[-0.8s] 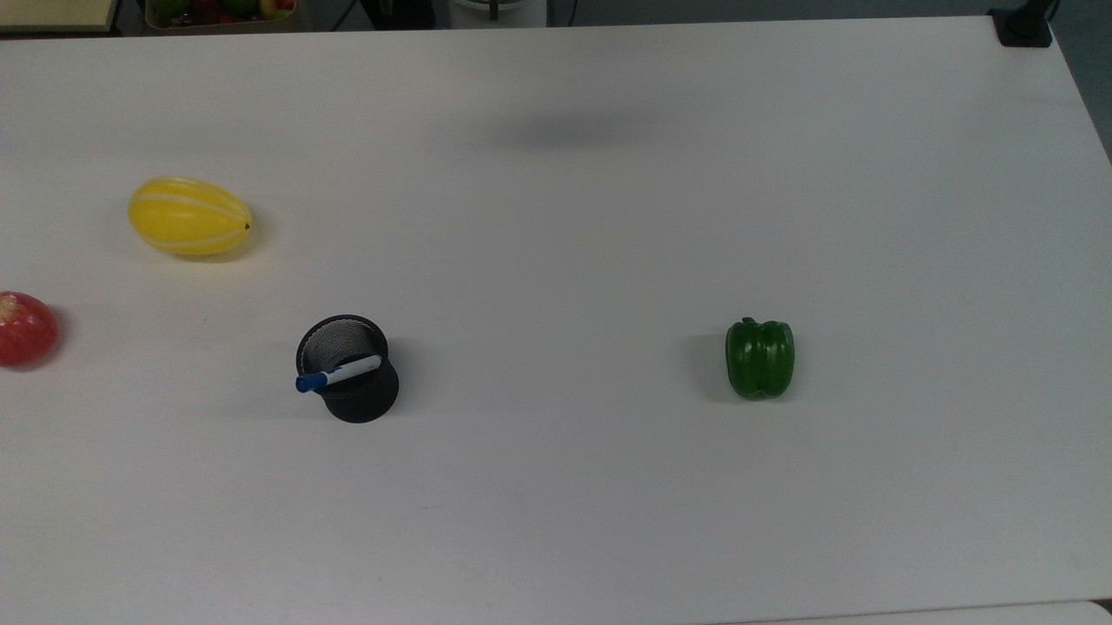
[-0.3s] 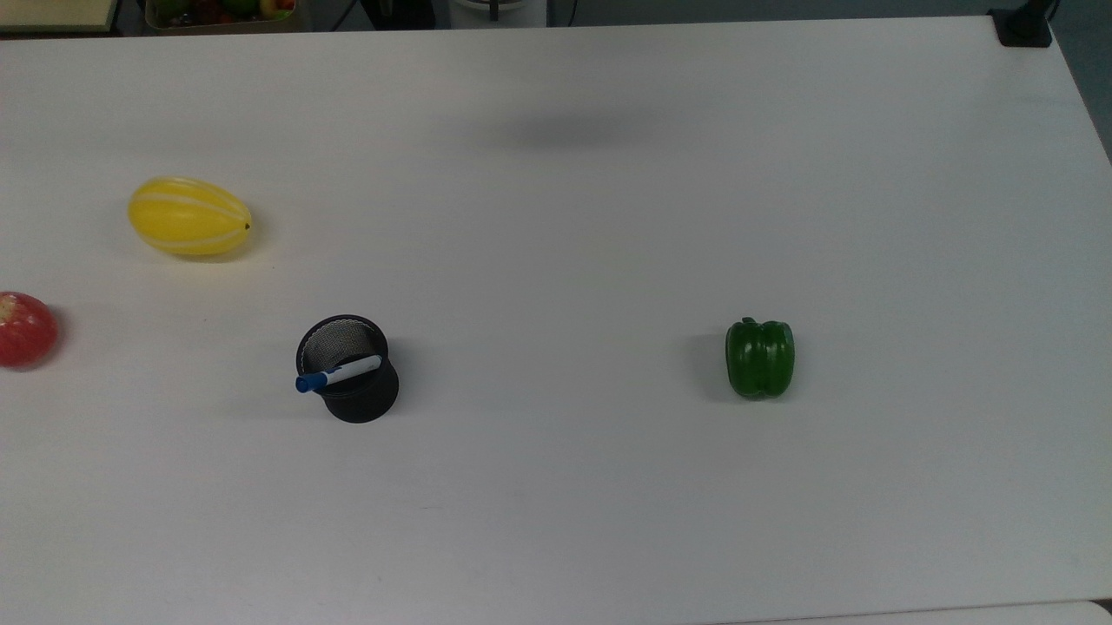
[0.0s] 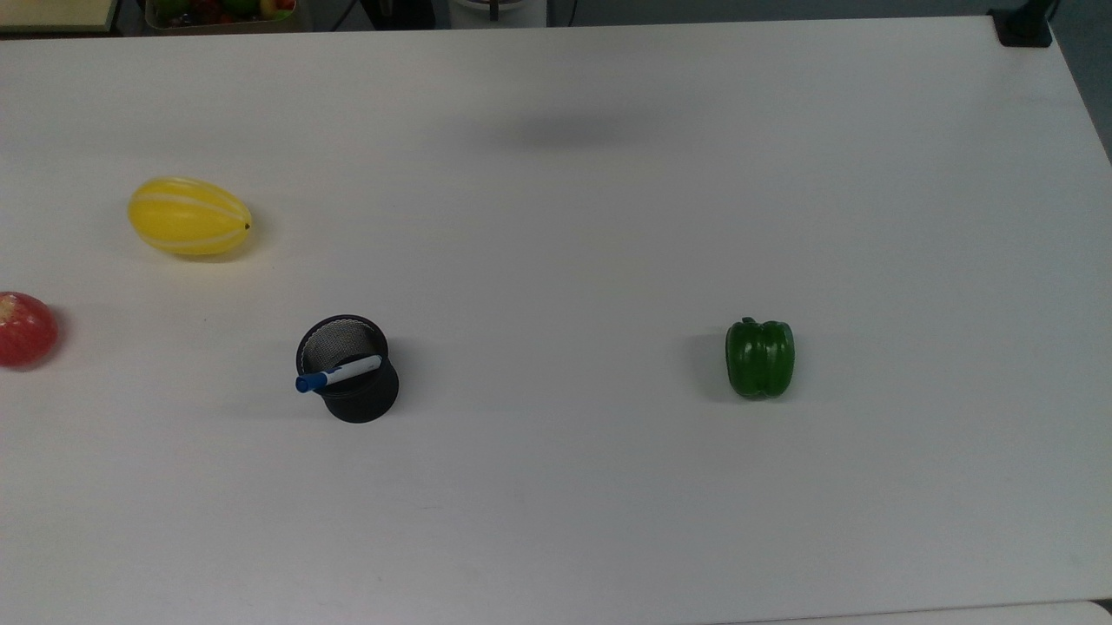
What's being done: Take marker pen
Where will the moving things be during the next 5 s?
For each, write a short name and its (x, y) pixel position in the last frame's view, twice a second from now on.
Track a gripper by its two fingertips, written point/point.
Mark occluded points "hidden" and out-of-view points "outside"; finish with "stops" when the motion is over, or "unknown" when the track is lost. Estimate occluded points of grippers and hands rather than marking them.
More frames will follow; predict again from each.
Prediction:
gripper: (393, 9)/(490, 14) (389, 41)/(487, 46) (331, 145)/(430, 155) (289, 214)/(386, 227) (260, 288)/(355, 304) (250, 347)/(339, 362) (269, 379)/(338, 390) (292, 389)/(331, 395) (303, 392)/(328, 395) stops

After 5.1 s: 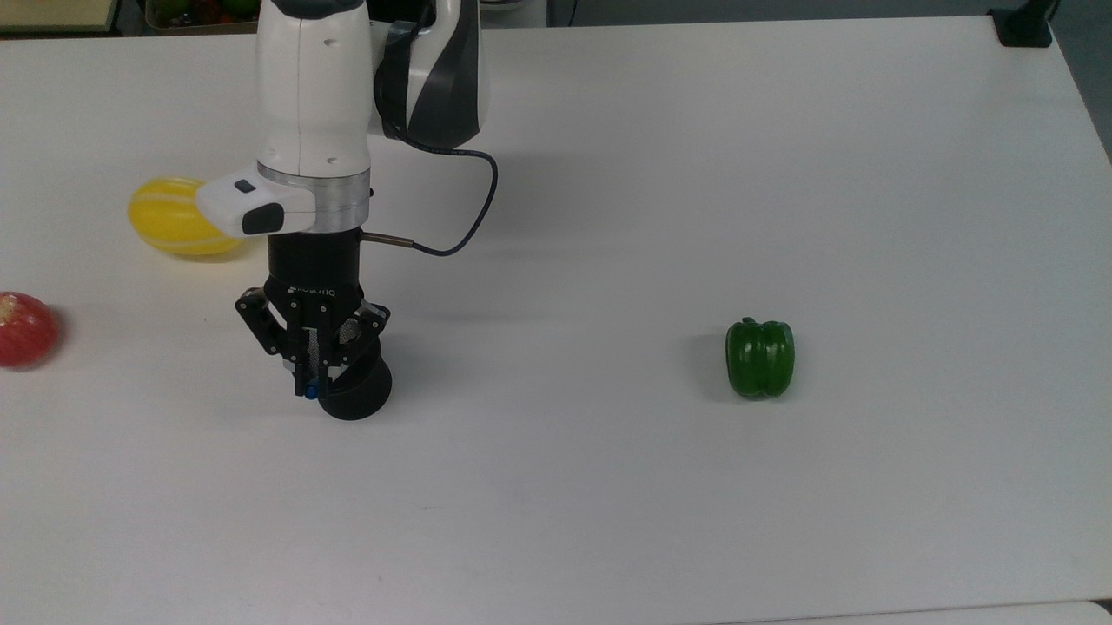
white marker pen with blue cap: (337, 375) (302, 351) (304, 317) (378, 266) (484, 189) (527, 153) (540, 177) (558, 196) (570, 232) stops
gripper: (304, 394)/(321, 397) (274, 363)/(293, 366) (252, 324)/(273, 328) (349, 282)/(369, 284) (475, 211)/(492, 212) (519, 189)/(535, 189) (534, 222)/(548, 222) (551, 244)/(566, 245) (530, 240)/(591, 244) (527, 236)/(604, 242) (493, 173)/(579, 173)

